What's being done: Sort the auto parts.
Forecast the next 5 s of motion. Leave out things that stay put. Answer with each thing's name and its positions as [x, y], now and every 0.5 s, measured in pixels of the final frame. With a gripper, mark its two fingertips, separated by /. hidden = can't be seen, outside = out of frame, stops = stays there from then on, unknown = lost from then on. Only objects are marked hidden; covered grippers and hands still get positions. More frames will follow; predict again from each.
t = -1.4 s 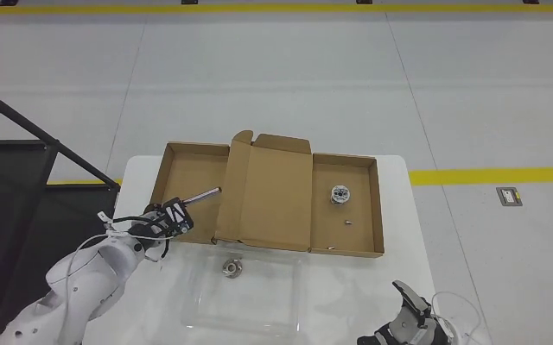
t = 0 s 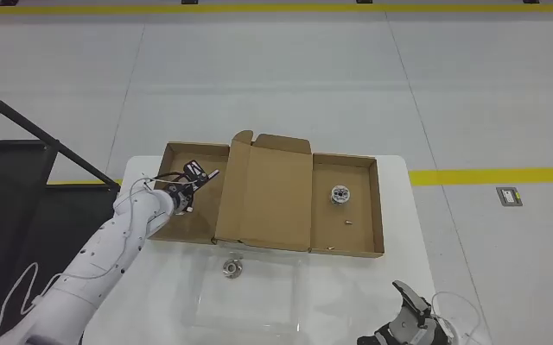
robot's left gripper: [189, 192]/[190, 193] [179, 167]/[203, 195] [196, 180]/[217, 230] [219, 253]/[215, 318] [222, 264]/[218, 328] [225, 266]/[231, 317] [229, 259]/[237, 296] [231, 255]/[239, 288] [232, 259]/[238, 293] [236, 272]/[238, 289] [236, 275]/[237, 283]

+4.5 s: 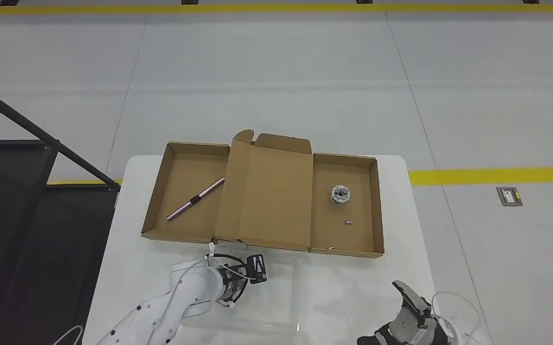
round metal flange: hidden hidden hidden [219, 280] [224, 275] [215, 252] [197, 224] [192, 210] [187, 199] [180, 185] [187, 190]
robot's left gripper: [236, 272]/[238, 289] [236, 275]/[237, 283] [238, 276]/[239, 286] [217, 274]/[219, 285] [228, 275]/[230, 287] [215, 245]/[211, 258] [206, 220]/[201, 232] [186, 199]/[190, 206] [186, 198]/[191, 205] [177, 181]/[183, 184] [183, 185]/[189, 188]

